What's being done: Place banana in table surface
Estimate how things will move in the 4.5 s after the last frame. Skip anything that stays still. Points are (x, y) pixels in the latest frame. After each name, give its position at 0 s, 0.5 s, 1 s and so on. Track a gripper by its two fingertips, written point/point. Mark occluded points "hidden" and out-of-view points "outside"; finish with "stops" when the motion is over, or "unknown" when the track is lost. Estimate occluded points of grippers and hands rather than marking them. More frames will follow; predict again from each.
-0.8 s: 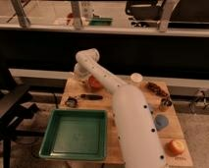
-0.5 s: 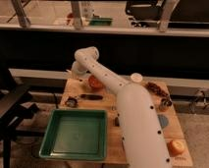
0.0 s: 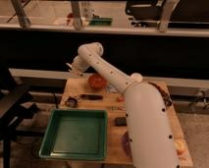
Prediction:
pale yellow banana: (76, 71) (74, 69) (71, 68) (70, 71) (70, 74) (70, 78) (70, 78) (70, 78) (73, 85) (74, 89)
robot's right gripper: (73, 71)/(72, 70) (73, 68)/(72, 66) (69, 68)/(68, 67) (66, 72)/(66, 71) (65, 77)/(64, 76) (67, 79)/(66, 78) (68, 80)/(67, 78) (72, 84)/(64, 74) (74, 86)/(62, 71) (74, 86)/(61, 72)

